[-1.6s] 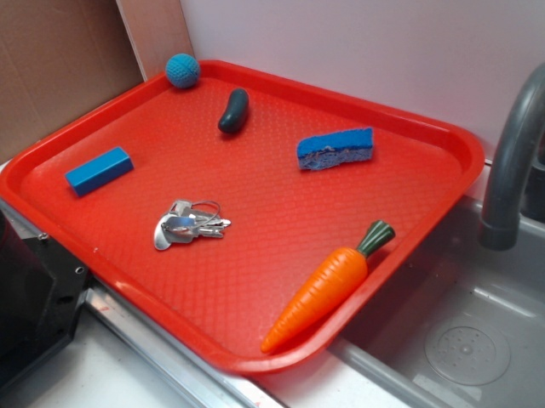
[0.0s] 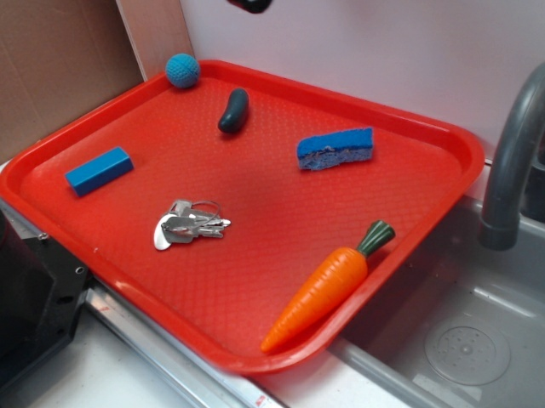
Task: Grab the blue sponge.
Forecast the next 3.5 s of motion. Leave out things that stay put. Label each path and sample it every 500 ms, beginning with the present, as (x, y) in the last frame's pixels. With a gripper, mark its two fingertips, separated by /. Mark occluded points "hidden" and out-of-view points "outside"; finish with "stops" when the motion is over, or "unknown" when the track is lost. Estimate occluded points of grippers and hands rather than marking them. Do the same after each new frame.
blue sponge: (336, 149) (336, 149) (336, 149) (336, 149) (336, 149) (336, 149) (337, 149) (338, 89)
robot's right gripper: outside/(258, 12) (293, 9)/(329, 34) (305, 14)/(345, 39) (349, 55)/(373, 90) (342, 86)/(366, 123) (328, 143)/(352, 180) (328, 159)/(347, 186) (317, 78)/(349, 102)

